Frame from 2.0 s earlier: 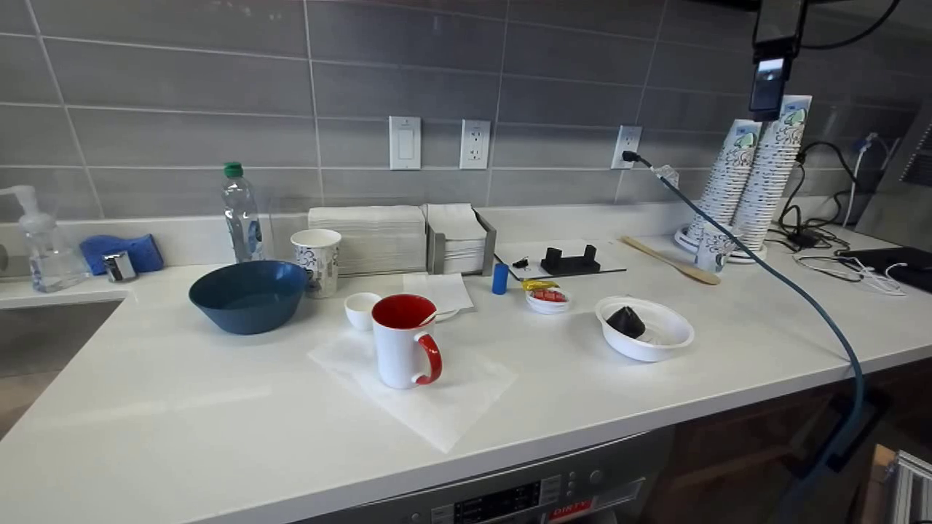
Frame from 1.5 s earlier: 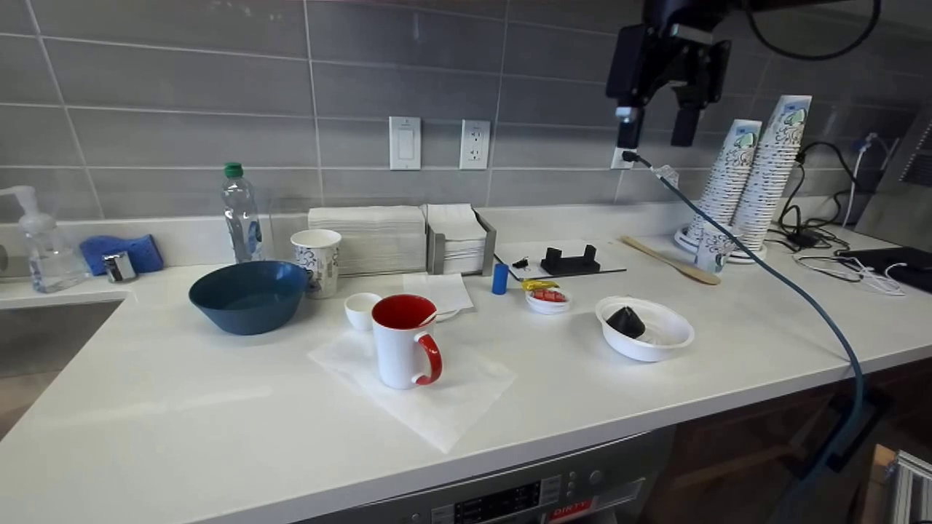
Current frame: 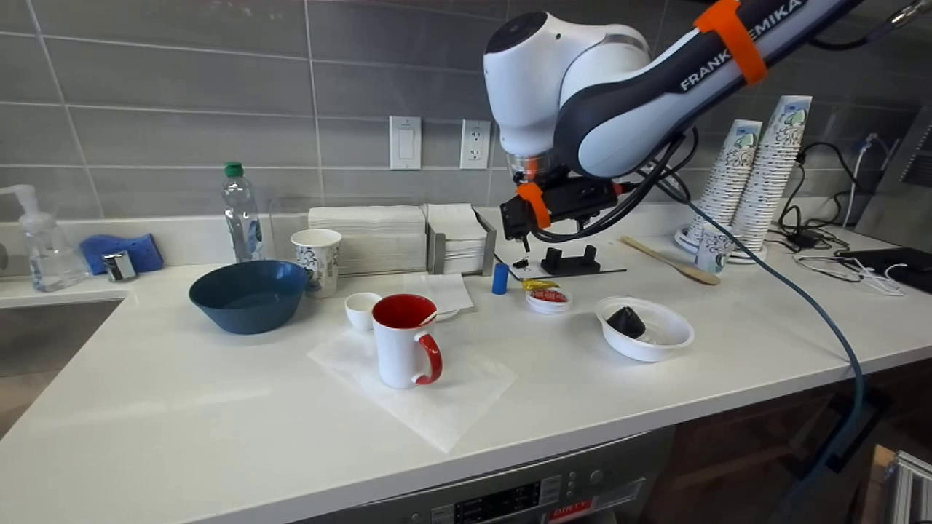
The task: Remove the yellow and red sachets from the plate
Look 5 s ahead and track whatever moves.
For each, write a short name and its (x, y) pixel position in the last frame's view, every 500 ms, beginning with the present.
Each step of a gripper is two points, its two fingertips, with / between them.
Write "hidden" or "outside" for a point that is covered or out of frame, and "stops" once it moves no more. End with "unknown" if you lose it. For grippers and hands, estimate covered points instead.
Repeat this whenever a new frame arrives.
yellow sachet: (540, 285) (540, 285) (540, 285) (540, 285) (541, 286) (541, 286) (542, 287) (544, 282) (556, 268) (593, 257) (648, 269)
gripper: (578, 233)/(528, 246) (576, 230)/(528, 243) (565, 246)/(521, 264) (552, 257)/(511, 276) (546, 265)/(506, 281) (539, 272)/(514, 283) (532, 278)/(524, 282) (531, 278)/(531, 278) (545, 254)/(545, 254) (587, 238)/(586, 238) (639, 252)/(639, 252)

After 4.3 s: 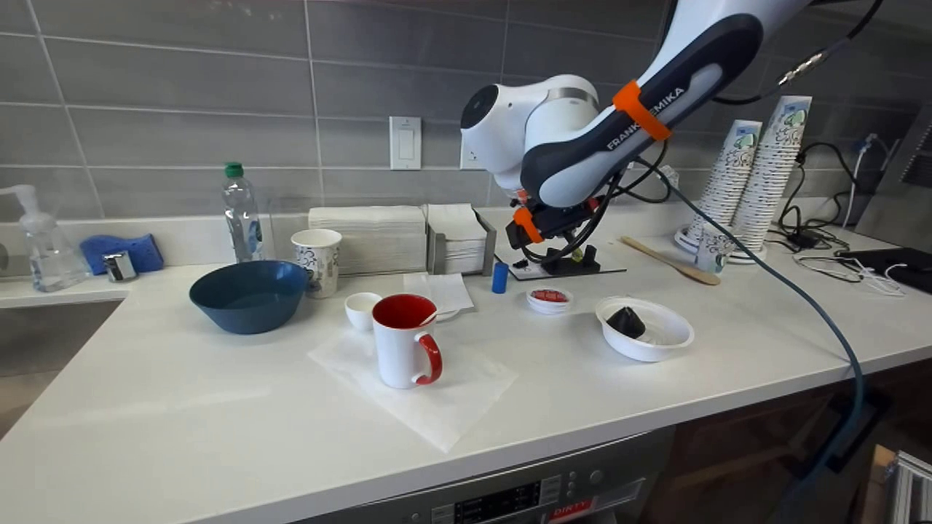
yellow sachet: (575, 253) (630, 265) (657, 283) (660, 298) (650, 295) (651, 304) stops
gripper: (570, 238)/(569, 238) (625, 244)/(625, 244) (652, 267)/(652, 267) (652, 284)/(651, 285) (640, 283)/(639, 283) (636, 274)/(614, 283) (616, 260)/(575, 277) (610, 237)/(571, 253) (589, 240)/(556, 253) (572, 256)/(549, 269) (573, 261)/(567, 276)

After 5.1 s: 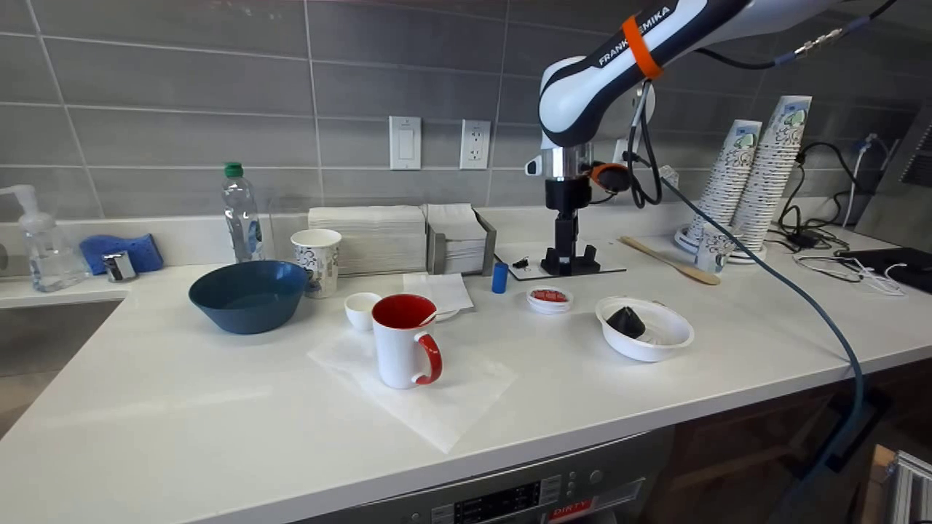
red sachet: (549, 295) (549, 295) (549, 295) (549, 295) (549, 296) (549, 296) (549, 297) (557, 288) (588, 271) (628, 279) (637, 294)
gripper: (571, 261)/(567, 275) (570, 261)/(565, 276) (563, 261)/(563, 277) (558, 275)/(560, 285) (553, 282)/(555, 290) (549, 286)/(551, 296) (548, 290)/(549, 297) (550, 287)/(550, 288) (589, 261)/(589, 261) (633, 276)/(633, 276) (637, 292)/(637, 292)

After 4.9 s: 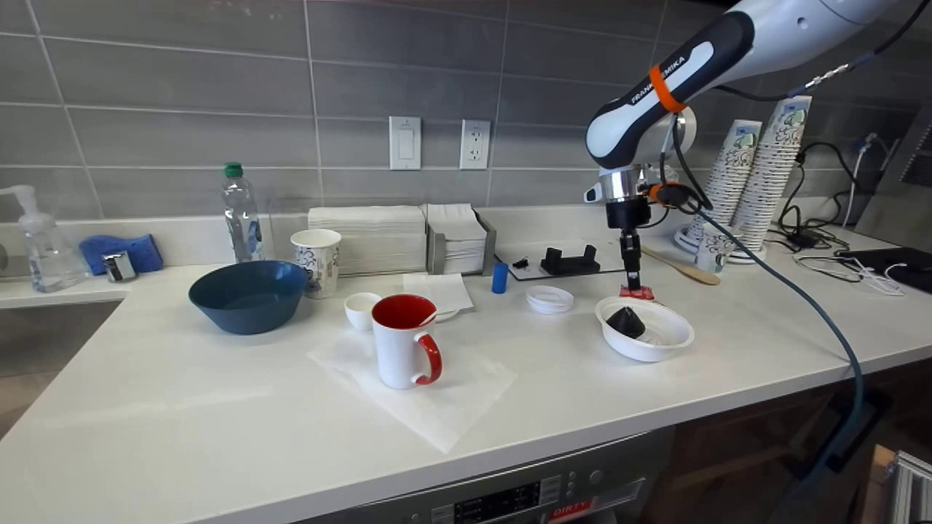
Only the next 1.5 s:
gripper: (637, 289)/(637, 289) (638, 295)/(638, 297) (651, 257)/(649, 265) (669, 233)/(658, 246)

